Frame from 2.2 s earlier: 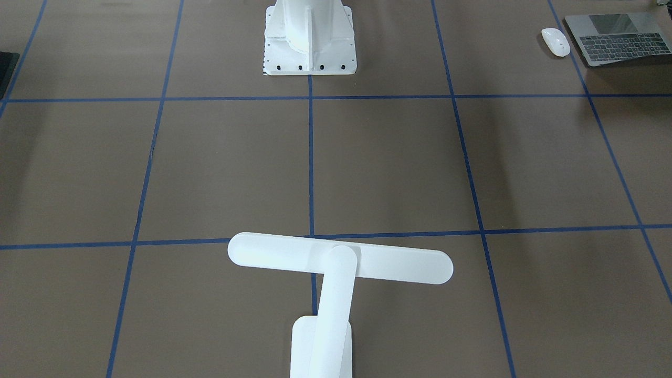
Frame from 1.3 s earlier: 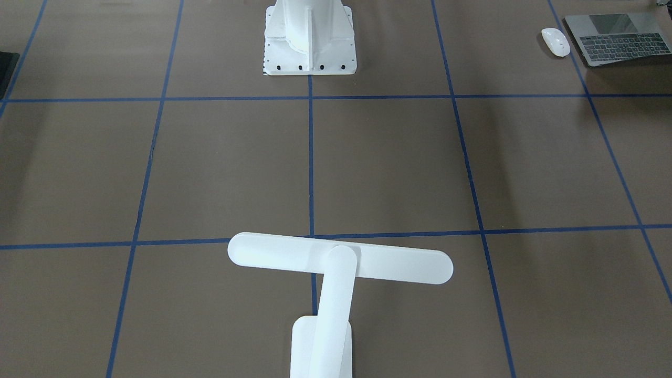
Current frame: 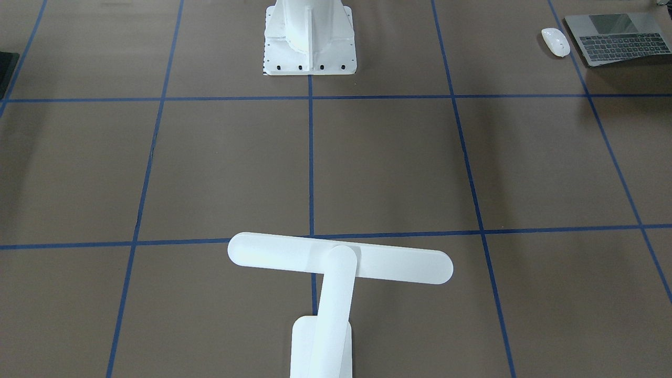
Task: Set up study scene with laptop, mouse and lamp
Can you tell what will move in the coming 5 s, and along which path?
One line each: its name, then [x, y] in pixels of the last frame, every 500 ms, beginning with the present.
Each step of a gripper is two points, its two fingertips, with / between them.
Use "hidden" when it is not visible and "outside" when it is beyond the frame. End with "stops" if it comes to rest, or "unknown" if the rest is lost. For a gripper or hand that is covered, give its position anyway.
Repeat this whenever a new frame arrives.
grey open laptop: [622, 43] [622, 43] [622, 43] [622, 43] [622, 43] [622, 43] [622, 43] [622, 43] [624, 43] [626, 44] [632, 51]

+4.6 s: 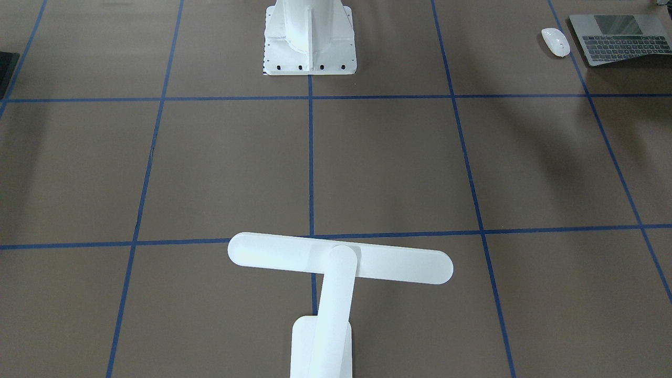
grey open laptop: [627, 44] [634, 53] [641, 63] [648, 72] [646, 79] [643, 86] [634, 93] [584, 101] [532, 108] [470, 113] [431, 115]
robot's left gripper: outside outside outside outside outside outside outside [671, 70]/[671, 73] [581, 81]/[582, 83] [503, 90]/[503, 93] [457, 96]/[457, 98]

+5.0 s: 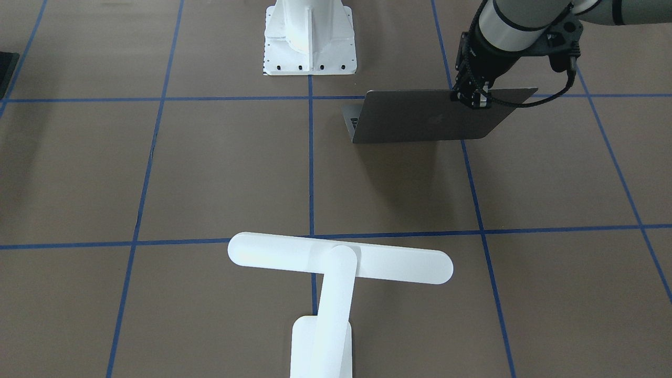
grey open laptop: [428, 116] [418, 124] [407, 132] [399, 141] [395, 149] [391, 158] [391, 170] [391, 181] [394, 188] [396, 193] [396, 196]
robot's left gripper: [455, 96]/[455, 99] [434, 108]/[434, 111] [427, 119]/[428, 121] [418, 133]/[418, 135] [412, 147]/[412, 149] [410, 165]/[410, 167] [418, 188]/[418, 191] [429, 202]/[429, 204] [432, 211]/[432, 213] [431, 220]/[431, 222] [430, 226]/[430, 229]

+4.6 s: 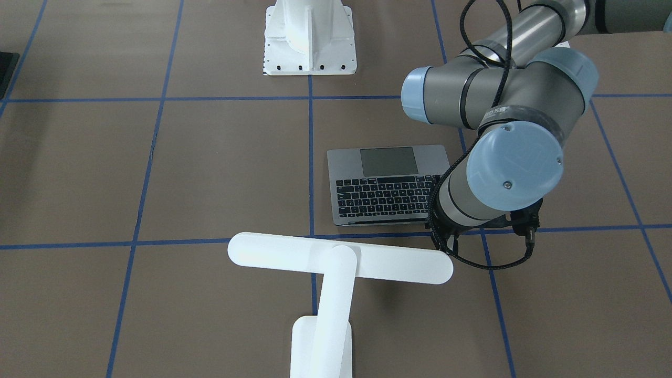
robot's left gripper: [430, 222]/[430, 225] [429, 226]/[429, 229] [431, 207]/[433, 249] [442, 201]/[445, 249] [459, 163]/[461, 207] [479, 148]/[469, 187] [501, 154]/[474, 183] [530, 138]/[491, 153] [535, 136]/[494, 149] [534, 135]/[493, 147] [528, 130]/[487, 140]
robot's right gripper: outside outside outside outside outside outside outside outside outside outside [7, 77]/outside

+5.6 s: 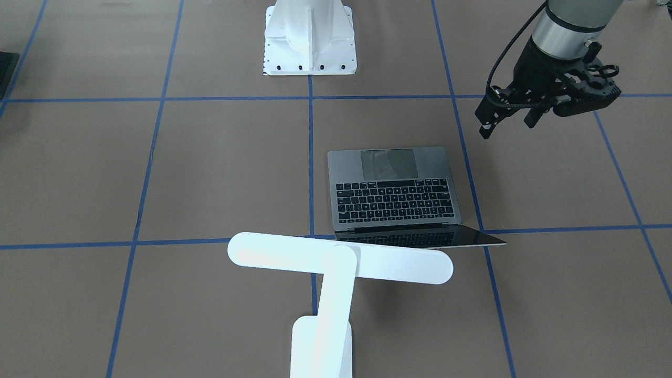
robot's left gripper: [526, 126]/[484, 136] [521, 125]/[480, 135] [518, 125]/[477, 134] [515, 125]/[474, 134] [514, 121]/[473, 129] stops
robot's right gripper: [1, 81]/outside outside outside outside outside outside outside outside outside outside outside

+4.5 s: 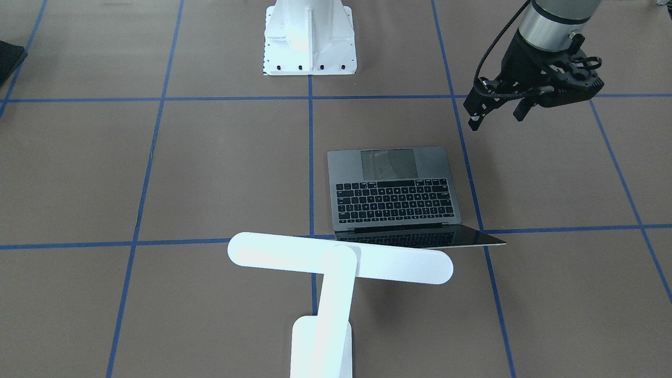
black mouse pad: [5, 62] [7, 60] [9, 59] [10, 57] [44, 60] [79, 63] [115, 66] [149, 88] [183, 114] [212, 136] [230, 150]
robot's left gripper: [515, 120]/[474, 128] [515, 120]/[474, 128] [518, 120]/[477, 129] [538, 119]/[498, 129] [577, 116]/[533, 119] [621, 119]/[575, 120] [650, 129]/[604, 131] [661, 132]/[615, 134] [663, 132]/[617, 135] [665, 134]/[619, 137] [666, 140]/[620, 143]
robot's right gripper: outside outside outside outside [2, 45]/[2, 45] [36, 55]/[36, 55] [111, 56]/[111, 56] [152, 81]/[151, 81] [181, 118]/[181, 118] [214, 144]/[213, 144] [236, 159]/[236, 159]

